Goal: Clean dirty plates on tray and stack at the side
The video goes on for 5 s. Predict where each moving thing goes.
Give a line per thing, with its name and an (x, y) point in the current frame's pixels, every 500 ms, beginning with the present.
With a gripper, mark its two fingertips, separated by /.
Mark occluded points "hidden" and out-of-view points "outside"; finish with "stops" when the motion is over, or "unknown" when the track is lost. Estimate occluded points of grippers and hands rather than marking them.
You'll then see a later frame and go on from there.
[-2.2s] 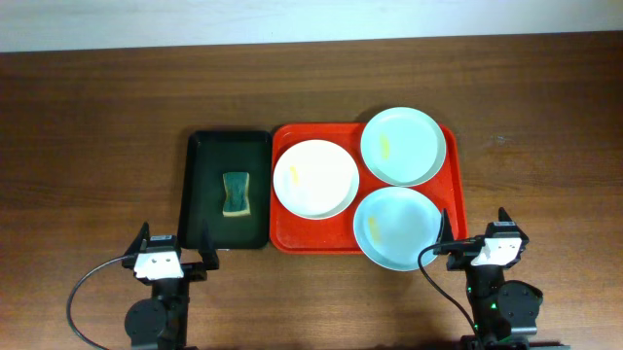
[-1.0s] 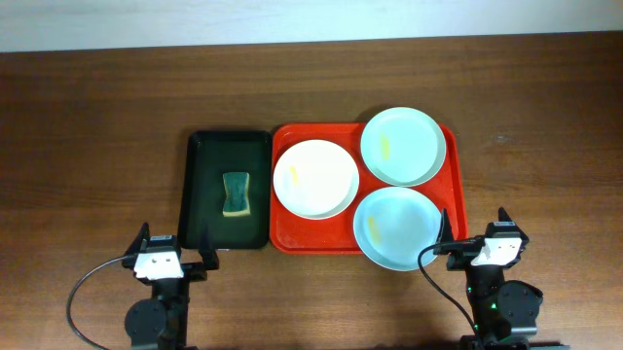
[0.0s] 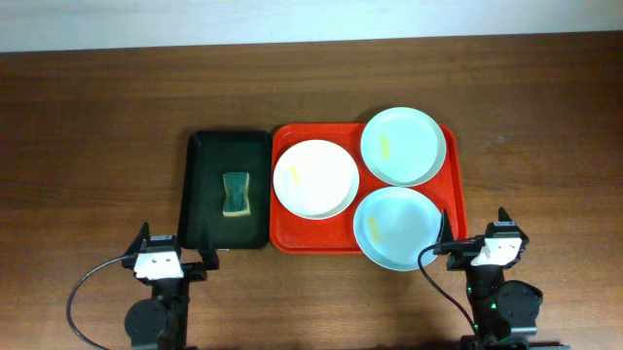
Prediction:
robot's left gripper: (147, 225)/(201, 219) (147, 225)/(201, 219) (147, 225)/(201, 219) (147, 225)/(201, 219) (147, 225)/(201, 219) (147, 225)/(201, 219) (147, 224)/(201, 219) (141, 230)/(197, 225) (140, 205)/(199, 205) (184, 189)/(225, 188) (195, 200)/(213, 198)

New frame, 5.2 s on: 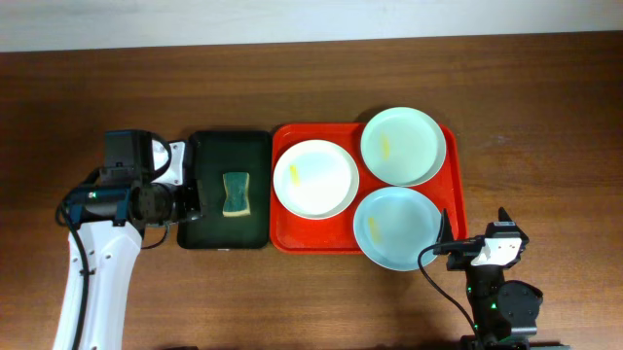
robot's left gripper: (199, 201)/(205, 199) (210, 199)/(211, 199) (203, 198)/(216, 196) (220, 196)/(240, 194) (224, 200)/(243, 198) (230, 193)/(244, 191) stops

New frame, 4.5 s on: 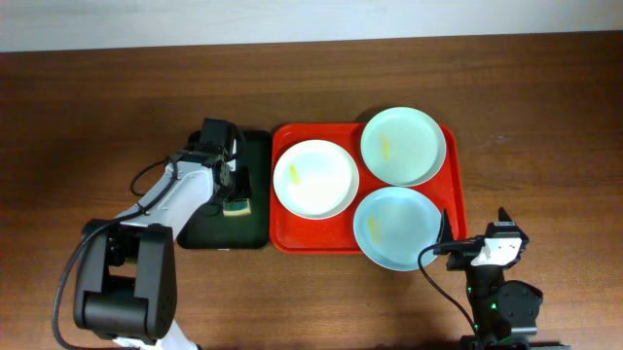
green and yellow sponge: (237, 193) (236, 193) (233, 188) (224, 171) (223, 163) stops
robot's left gripper: (228, 193)/(240, 191) (228, 193)/(240, 191) (231, 187)/(231, 187) (221, 170)/(221, 170) (216, 151)/(216, 151) (222, 161)/(222, 161) stops

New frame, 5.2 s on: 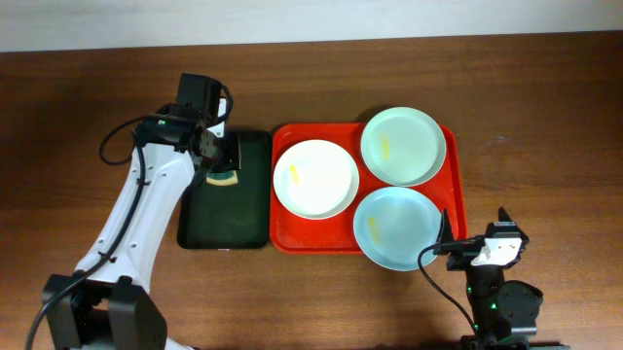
green and yellow sponge: (222, 159) (235, 163) (253, 165) (272, 167) (292, 169) stops
robot's left gripper: (221, 158)/(221, 158) (233, 159)/(233, 159) (261, 164)/(261, 164) (276, 165)/(276, 165) (293, 165)/(293, 165) (297, 166)/(297, 166) (297, 166)/(297, 166) (297, 166)/(297, 166) (296, 166)/(296, 166) stops

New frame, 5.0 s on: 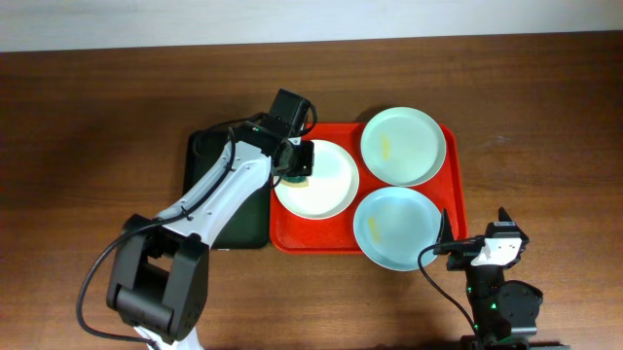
green and yellow sponge: (295, 165) (294, 165) (293, 162) (293, 163) (292, 163) (292, 166) (294, 173) (301, 177) (295, 166) (302, 174) (305, 182)
robot's left gripper: (297, 161)/(297, 161) (295, 161)/(295, 161) (293, 158)/(293, 158) (294, 157)/(294, 157) (294, 157)/(294, 157) (291, 160)/(291, 160) (292, 171)/(292, 171) (301, 175)/(301, 175) (294, 159)/(294, 159) (300, 179)/(300, 179) (304, 169)/(304, 169)
robot's right gripper: (445, 211)/(498, 209) (437, 209)/(489, 201) (451, 158)/(509, 151) (391, 155)/(406, 154) (348, 168)/(361, 167) (351, 177)/(357, 177) (355, 181)/(355, 181) stops

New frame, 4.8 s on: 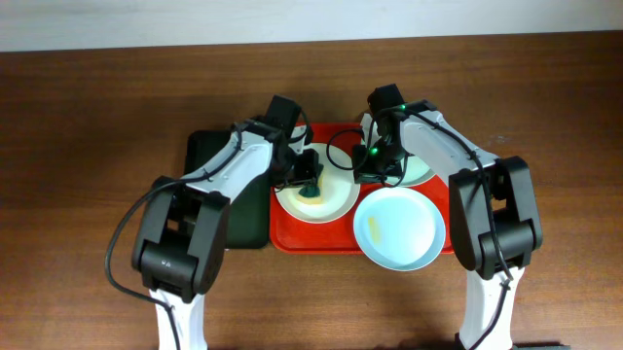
green and yellow sponge: (310, 183) (297, 180) (292, 176) (301, 179) (290, 181) (244, 175) (238, 187) (233, 199) stops
white plate: (317, 183) (317, 183) (317, 183) (318, 183) (318, 183) (317, 183) (316, 182) (316, 182) (315, 182) (313, 159) (276, 141)
robot's left gripper: (314, 180)/(314, 180) (295, 177)/(295, 177) (314, 176)/(314, 176) (300, 185)/(300, 185) (326, 176)/(326, 176) (231, 177)/(231, 177) (232, 195)/(232, 195) (217, 191)/(243, 188) (138, 135)/(190, 118) (136, 140)/(188, 122) (136, 140)/(188, 122)
robot's right gripper: (356, 182)/(356, 182) (356, 182)/(356, 182) (356, 182)/(356, 182) (356, 182)/(356, 182) (356, 182)/(357, 182) (355, 181)/(356, 181) (355, 181)/(355, 181) (353, 181)/(356, 182) (355, 181)/(355, 181) (356, 160)/(356, 160) (320, 141)/(320, 141)

